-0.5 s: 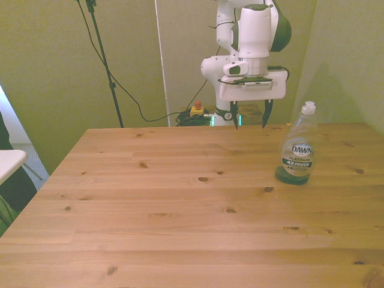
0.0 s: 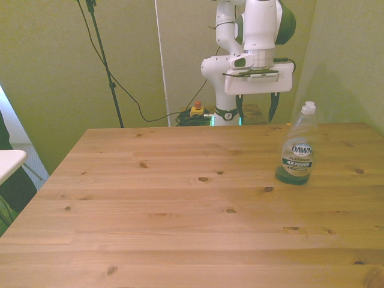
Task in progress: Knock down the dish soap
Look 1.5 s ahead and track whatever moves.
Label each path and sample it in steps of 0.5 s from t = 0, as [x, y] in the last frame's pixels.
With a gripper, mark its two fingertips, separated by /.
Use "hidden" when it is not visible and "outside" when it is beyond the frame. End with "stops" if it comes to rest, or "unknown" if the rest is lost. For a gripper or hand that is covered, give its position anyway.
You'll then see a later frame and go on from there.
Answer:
robot gripper: [242, 124]/[269, 122] [261, 116]/[281, 116] [279, 121]/[288, 121] [292, 124]/[293, 124]

